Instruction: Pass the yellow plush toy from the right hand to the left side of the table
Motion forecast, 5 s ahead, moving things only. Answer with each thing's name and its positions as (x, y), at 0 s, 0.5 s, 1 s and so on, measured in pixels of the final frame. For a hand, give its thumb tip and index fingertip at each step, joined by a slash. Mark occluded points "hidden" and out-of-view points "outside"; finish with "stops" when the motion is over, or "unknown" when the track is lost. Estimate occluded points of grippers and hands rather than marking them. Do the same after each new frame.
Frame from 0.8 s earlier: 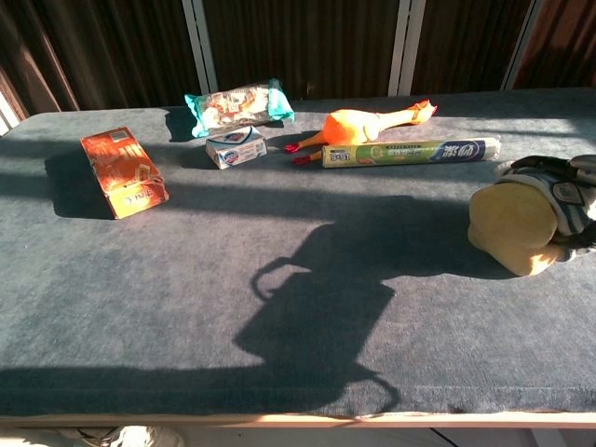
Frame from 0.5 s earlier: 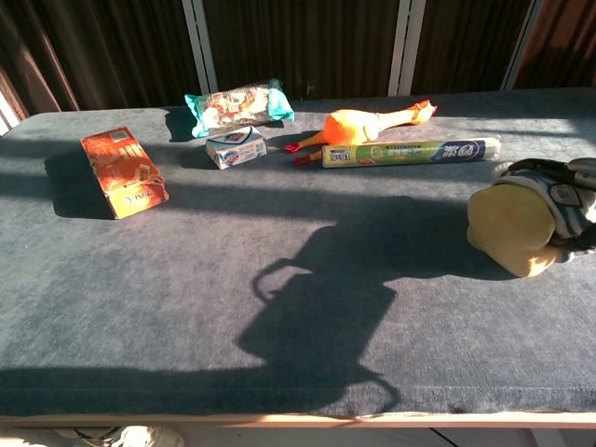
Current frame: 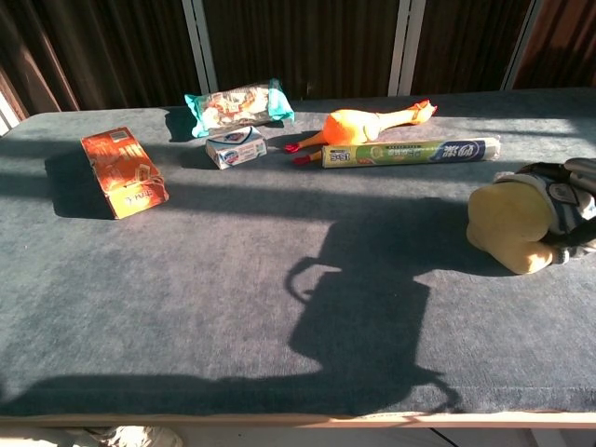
yellow plush toy: (537, 219) (435, 203) (344, 211) (297, 241) (295, 245) (294, 247) (294, 247) (294, 247) (295, 246) (290, 242) (228, 229)
left robot hand: outside outside outside outside outside outside outside (157, 275)/(214, 174) (241, 284)/(290, 191) (249, 279)/(285, 191) (188, 261)/(219, 184)
right robot hand: (543, 239)/(516, 173) (447, 219)/(425, 152) (359, 224)/(340, 157) (319, 250)/(305, 179) (382, 242)/(369, 152) (463, 227)/(439, 124) outside outside outside outside outside

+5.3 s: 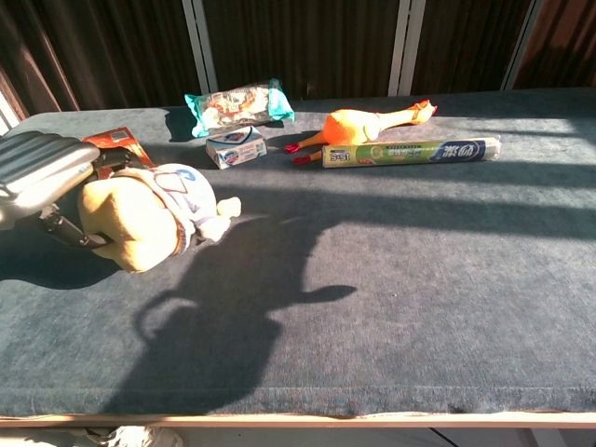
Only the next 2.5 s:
yellow plush toy: (151, 215) (65, 234) (41, 253) (36, 261) stops
left robot hand: (108, 241)/(148, 170) (19, 264)/(46, 188) outside outside outside outside

